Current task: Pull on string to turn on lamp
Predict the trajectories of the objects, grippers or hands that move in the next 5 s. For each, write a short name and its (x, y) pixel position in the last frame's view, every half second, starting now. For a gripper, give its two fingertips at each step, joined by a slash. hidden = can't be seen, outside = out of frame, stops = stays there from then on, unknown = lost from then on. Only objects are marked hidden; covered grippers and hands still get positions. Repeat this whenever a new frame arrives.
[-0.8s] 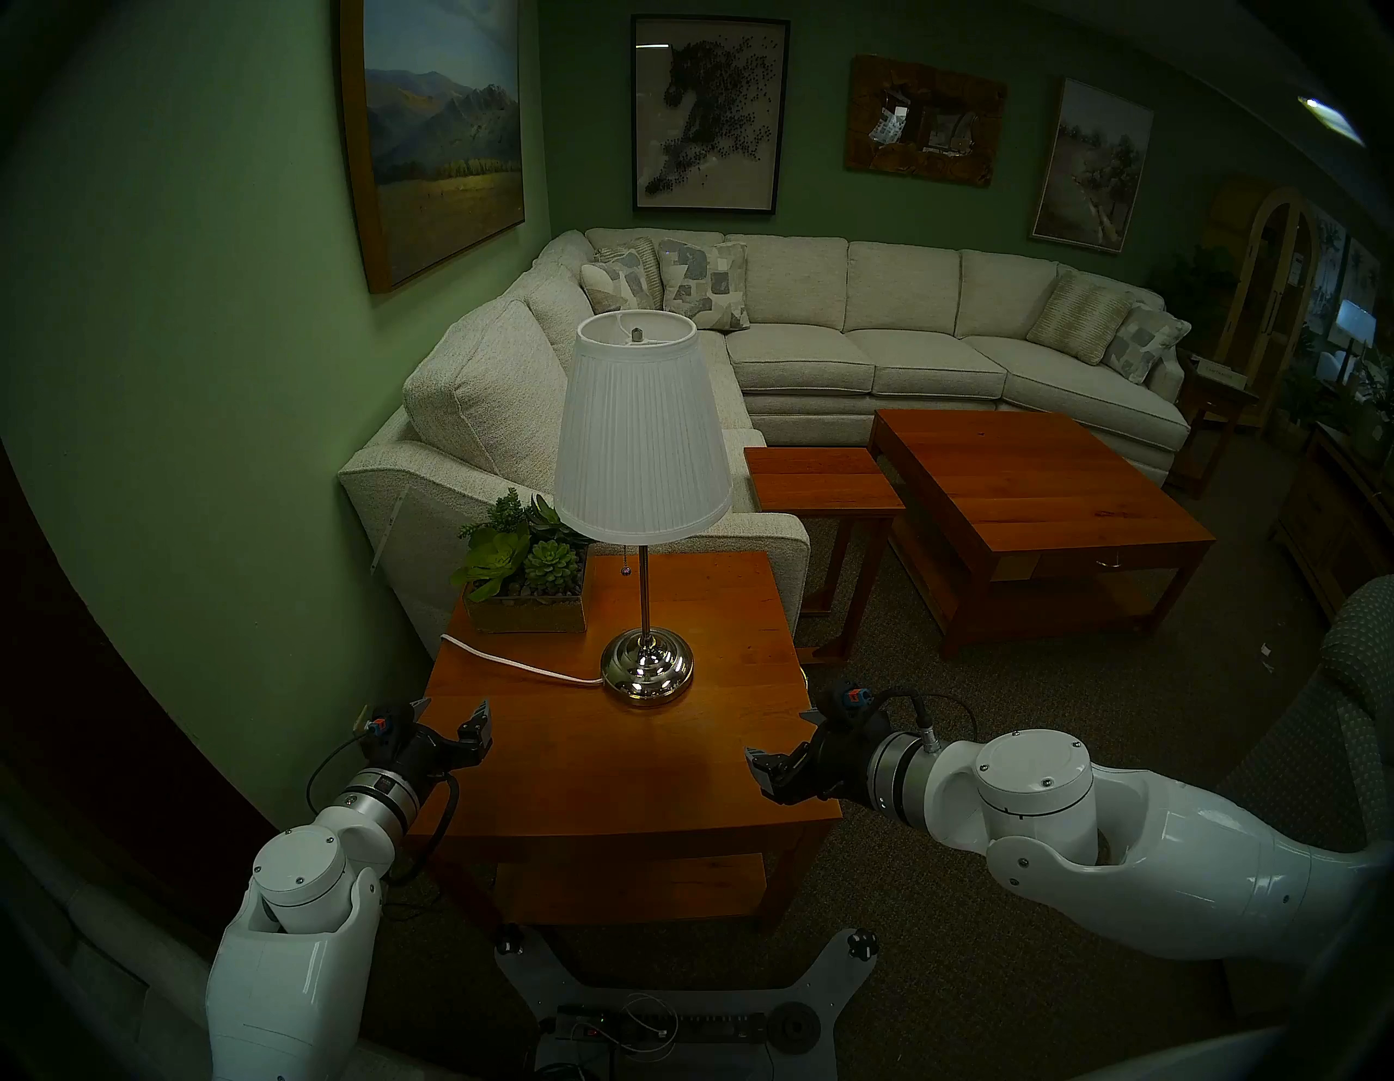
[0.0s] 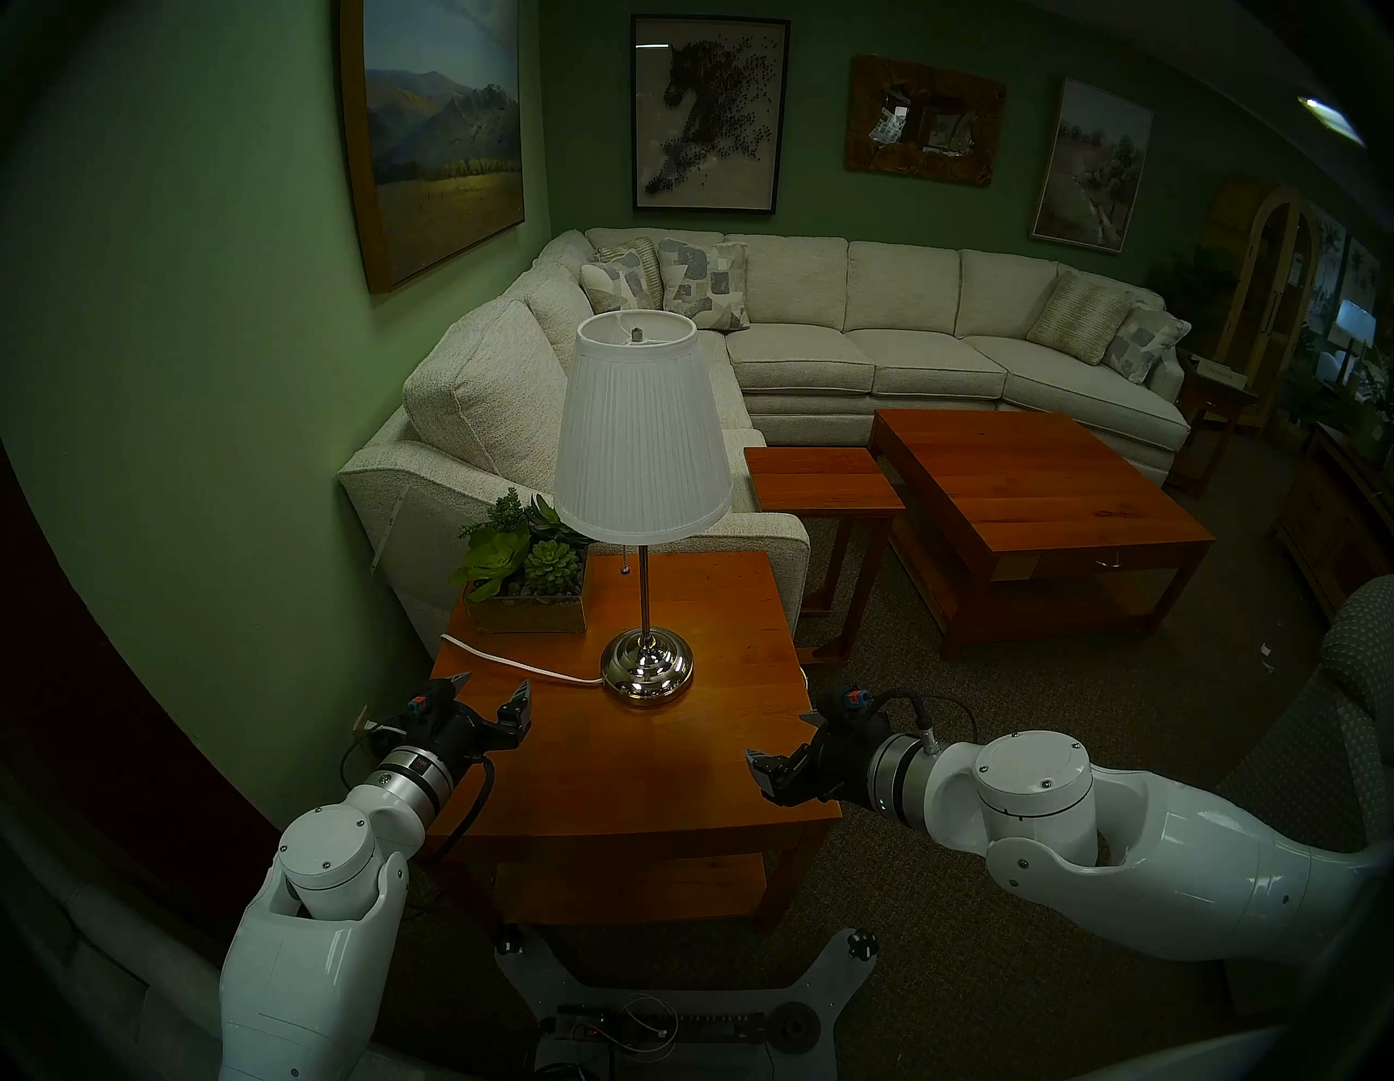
robot's left gripper: (454, 689)/(512, 697) (476, 651)/(533, 656) (504, 624)/(560, 626) (525, 605)/(581, 605) (548, 583)/(606, 587) (560, 572)/(618, 580) (565, 562)/(622, 570) (570, 559)/(626, 566) (572, 546)/(628, 553) (605, 552)/(608, 552) (606, 581)/(608, 581)

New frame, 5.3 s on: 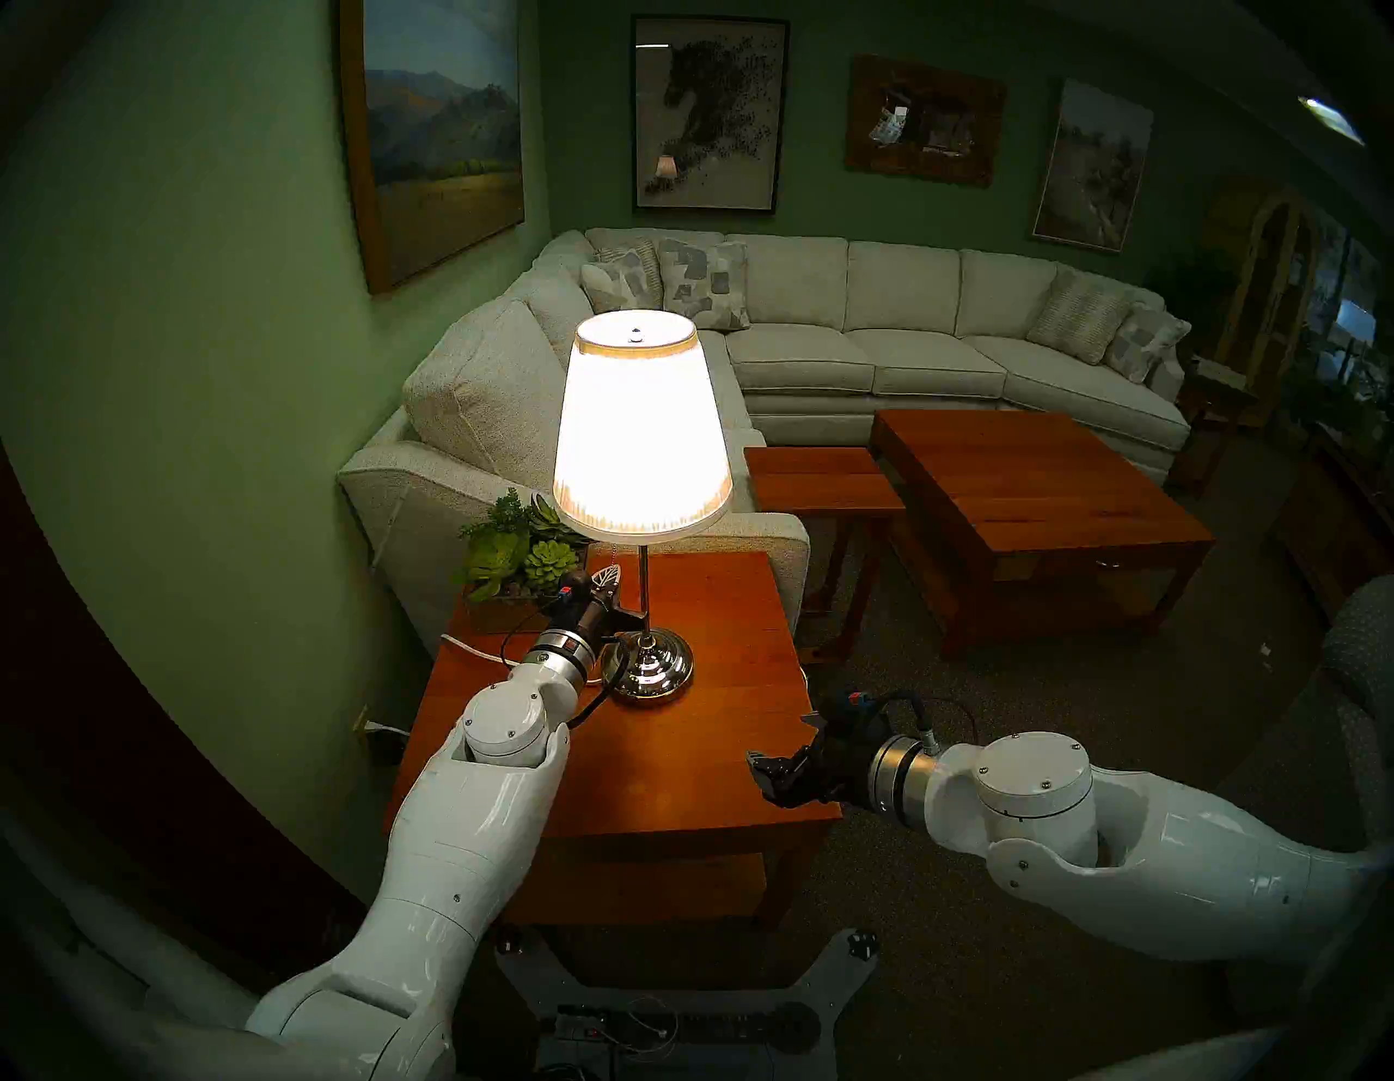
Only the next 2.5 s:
robot's left gripper: (606, 582)/(608, 582) (602, 563)/(604, 563) (598, 561)/(601, 561) (574, 568)/(615, 576) (506, 604)/(566, 608) (480, 646)/(539, 644)

